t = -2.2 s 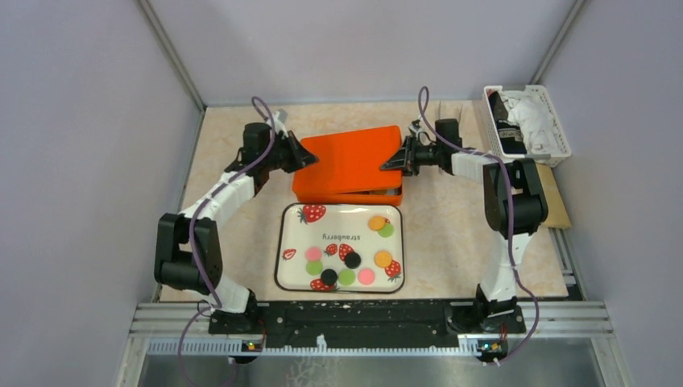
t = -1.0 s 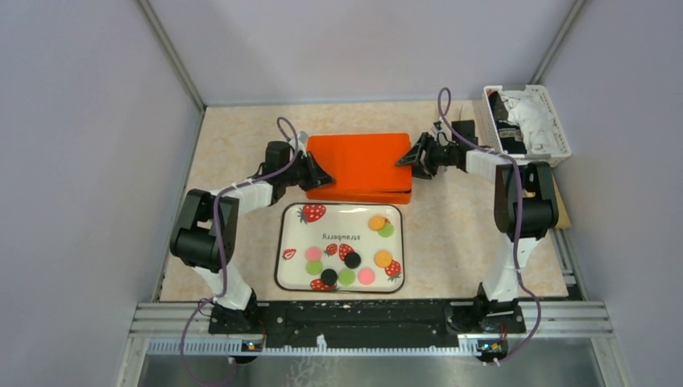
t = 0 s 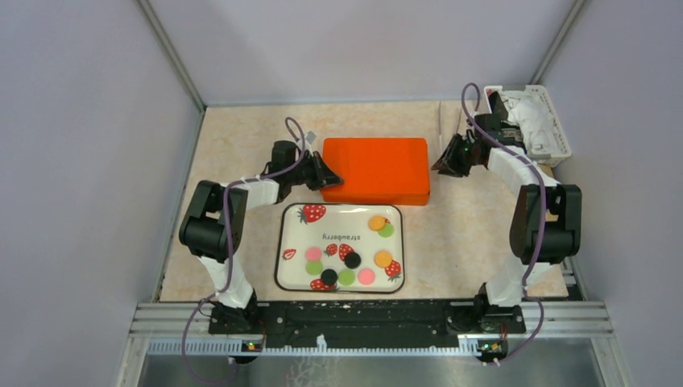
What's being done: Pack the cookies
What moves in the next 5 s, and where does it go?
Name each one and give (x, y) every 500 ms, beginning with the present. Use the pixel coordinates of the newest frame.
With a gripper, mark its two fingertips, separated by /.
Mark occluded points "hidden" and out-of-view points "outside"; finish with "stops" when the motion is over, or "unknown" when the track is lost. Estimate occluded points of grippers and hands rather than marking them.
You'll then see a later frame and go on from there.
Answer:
orange box lid: (376, 168) (376, 168) (367, 167) (359, 165) (360, 163) (363, 163) (364, 163) (364, 162) (361, 161) (357, 160) (355, 158)
orange cookie box: (376, 173) (376, 173) (367, 172) (360, 171) (362, 172) (364, 172) (364, 172) (364, 172) (362, 172) (358, 172) (356, 172)
robot's left gripper: (343, 181)/(343, 181) (315, 165)/(315, 165) (313, 172)/(313, 172) (304, 166)/(304, 166) (308, 173)/(308, 173) (309, 185)/(309, 185) (299, 186)/(299, 186) (303, 164)/(303, 164) (307, 172)/(307, 172) (305, 166)/(305, 166) (304, 166)/(304, 166)
robot's right gripper: (434, 168)/(439, 171) (439, 163)/(440, 163) (429, 172)/(429, 172) (406, 169)/(406, 169) (414, 170)/(414, 170) (422, 172)/(423, 172) (441, 165)/(447, 167) (415, 165)/(420, 167) (408, 163)/(412, 166) stops

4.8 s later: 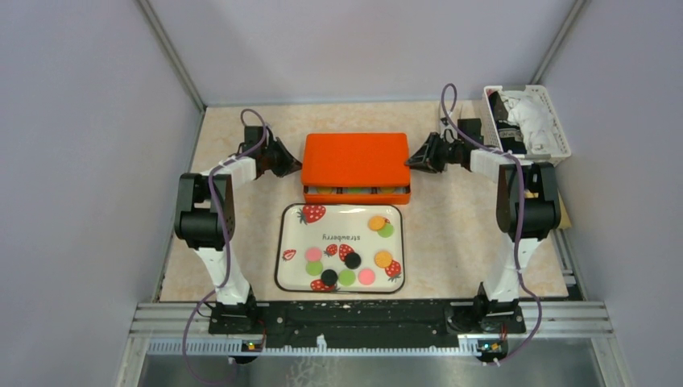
orange box lid: (355, 160) (354, 157) (353, 156) (352, 156) (352, 160) (357, 163) (356, 163) (360, 163) (364, 163) (369, 163) (373, 166)
orange cookie box: (356, 172) (356, 172) (356, 172) (356, 172) (356, 172) (359, 172) (360, 172) (362, 172) (364, 172) (369, 171) (373, 171)
robot's left gripper: (304, 166)/(304, 166) (305, 167)/(305, 167) (303, 167)/(303, 167) (302, 168)/(302, 168) (299, 168)/(299, 168) (303, 168)/(303, 168) (314, 166)/(314, 166) (316, 169)/(316, 169) (318, 175)/(318, 175) (331, 180)/(331, 180) (340, 179)/(340, 179)
robot's right gripper: (404, 163)/(407, 166) (405, 156)/(407, 158) (398, 155)/(401, 158) (386, 164)/(387, 166) (387, 167)/(388, 169) (393, 171)/(394, 173) (392, 168)/(392, 170) (397, 170)/(398, 172) (402, 169)/(402, 171) (410, 165)/(413, 172) (423, 163)/(429, 171)

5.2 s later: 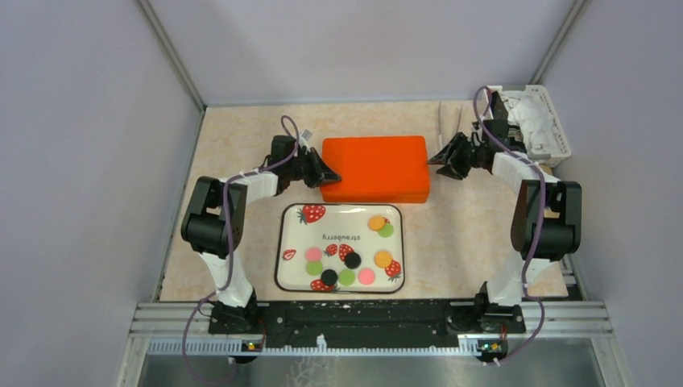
robot's left gripper: (341, 179)/(341, 179) (339, 176)/(339, 176) (307, 176)/(307, 176) (316, 176)/(316, 176) (319, 178)/(319, 178) (321, 179)/(321, 179) (322, 179)/(322, 179) (322, 179)/(322, 179) (323, 179)/(323, 179) (322, 180)/(322, 180) (298, 159)/(302, 158)
robot's right gripper: (429, 163)/(437, 171) (442, 167)/(442, 167) (437, 175)/(437, 175) (419, 170)/(419, 170) (429, 173)/(429, 173) (446, 165)/(447, 165) (448, 166)/(448, 166) (419, 132)/(420, 132) (424, 169)/(424, 169) (423, 165)/(424, 165) (409, 142)/(440, 144)

